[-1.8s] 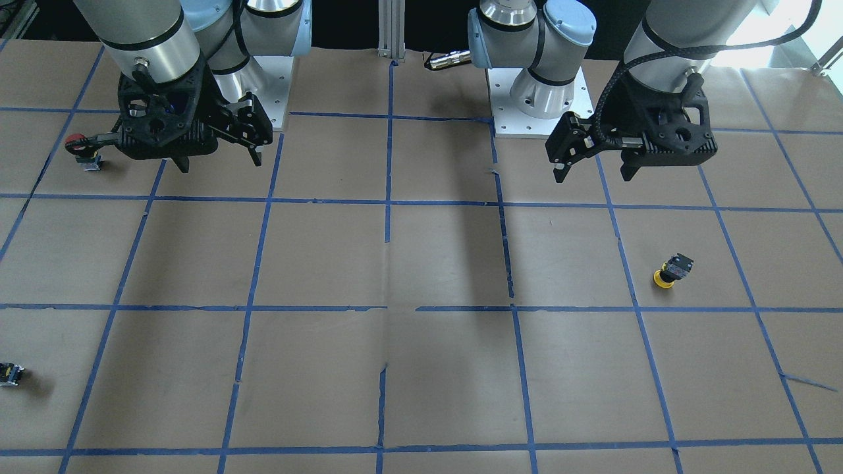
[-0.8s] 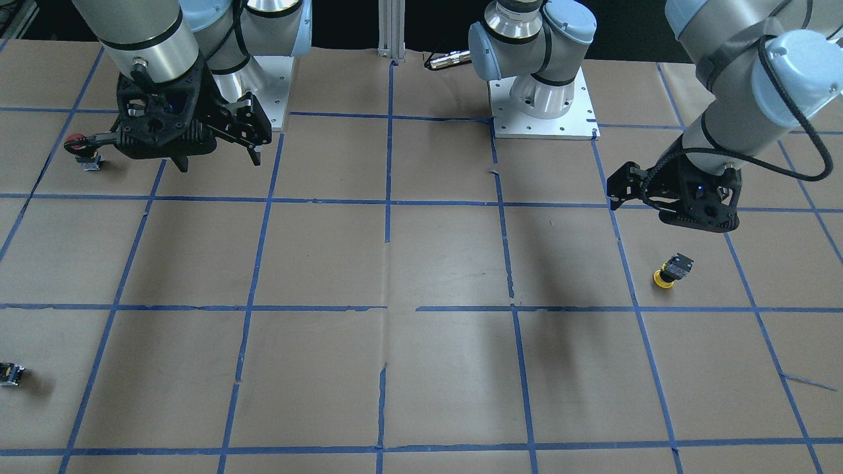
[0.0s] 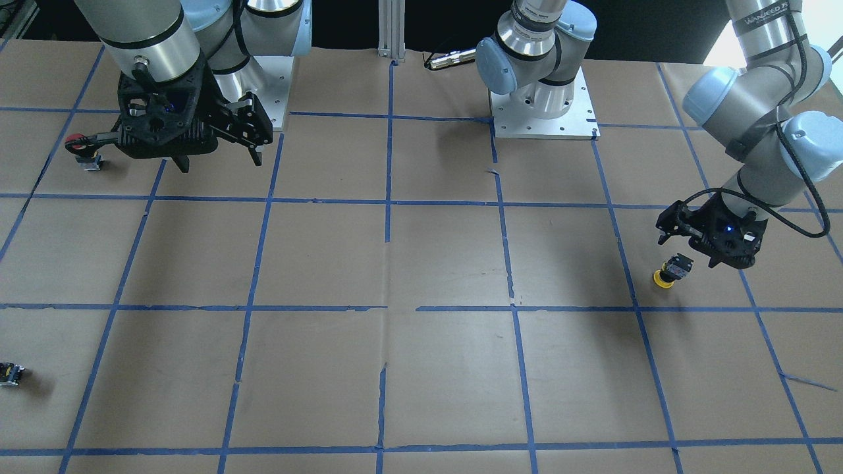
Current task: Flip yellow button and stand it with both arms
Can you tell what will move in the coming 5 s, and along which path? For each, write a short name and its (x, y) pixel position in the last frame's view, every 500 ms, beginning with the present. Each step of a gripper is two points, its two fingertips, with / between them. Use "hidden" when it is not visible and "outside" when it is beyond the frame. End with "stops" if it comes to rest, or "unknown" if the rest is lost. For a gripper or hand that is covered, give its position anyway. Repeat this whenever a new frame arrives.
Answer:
yellow push button: (673, 271) (673, 271) (673, 271) (672, 271) (672, 271) (650, 262) (607, 245) (551, 213) (483, 168) (416, 124) (404, 112)
robot's left gripper: (706, 262)/(660, 242) (704, 271)/(661, 250) (697, 278)/(657, 258) (700, 288)/(662, 269) (685, 281)/(664, 270) (673, 272)/(655, 261) (608, 247)/(592, 236) (509, 212)/(497, 199) (442, 165)/(434, 148) (424, 136)/(420, 116) (407, 118)/(405, 98)
robot's right gripper: (256, 162)/(190, 168) (257, 161)/(191, 167) (256, 161)/(191, 167) (256, 161)/(191, 167) (256, 162)/(190, 168) (256, 162)/(190, 168) (250, 160)/(182, 166) (237, 157)/(168, 161) (233, 140)/(161, 144) (243, 130)/(183, 131) (264, 123)/(228, 122)

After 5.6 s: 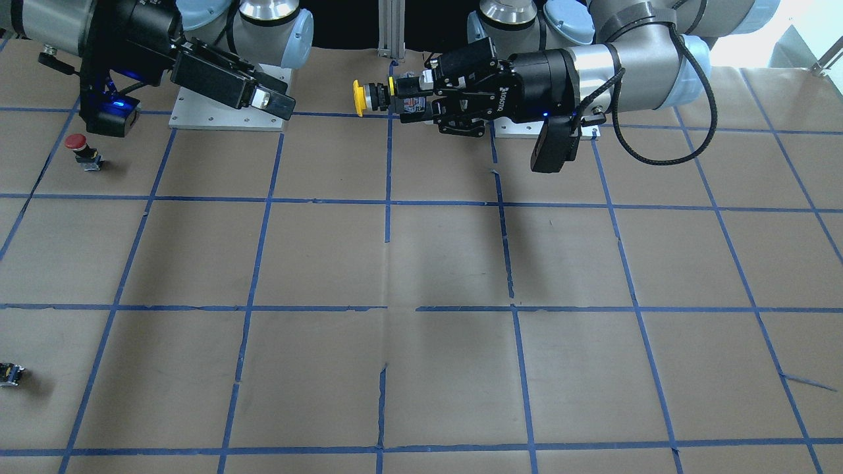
yellow push button: (390, 97) (390, 97) (390, 97) (390, 98) (390, 98) (374, 107) (343, 122) (272, 143) (183, 171) (89, 200) (55, 214)
robot's left gripper: (397, 112)/(395, 91) (397, 113)/(395, 92) (397, 114)/(395, 92) (397, 114)/(395, 93) (397, 114)/(394, 93) (406, 122)/(401, 81) (425, 137)/(411, 98) (463, 166)/(434, 138) (537, 215)/(490, 203) (586, 208)/(525, 203) (600, 192)/(538, 186)
robot's right gripper: (298, 108)/(292, 91) (357, 102)/(342, 83) (370, 104)/(353, 88) (373, 106)/(361, 95) (373, 105)/(365, 98) (368, 109)/(359, 102) (322, 129)/(311, 121) (263, 144)/(250, 132) (170, 160)/(157, 142) (86, 198)/(74, 179) (48, 223)/(35, 204)

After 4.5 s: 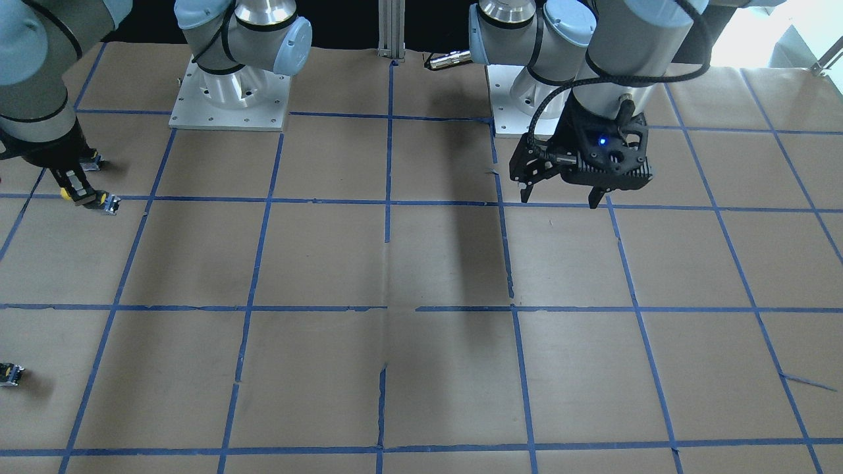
yellow push button: (90, 200) (55, 214) (42, 225) (48, 234) (55, 239) (58, 240) stops
robot's left gripper: (585, 208)/(524, 203) (600, 192)/(538, 186) (600, 198)/(539, 193) (599, 199)/(538, 195) (599, 200)/(538, 196) (599, 200)/(538, 196) (598, 200)/(538, 196) (602, 199)/(541, 195) stops
robot's right gripper: (87, 198)/(75, 179) (48, 223)/(36, 204) (36, 232)/(26, 213) (46, 238)/(36, 219) (46, 242)/(37, 223) (45, 245)/(35, 223) (51, 253)/(29, 210) (61, 243)/(32, 200) (83, 219)/(47, 177) (164, 183)/(111, 150) (233, 185)/(166, 170)

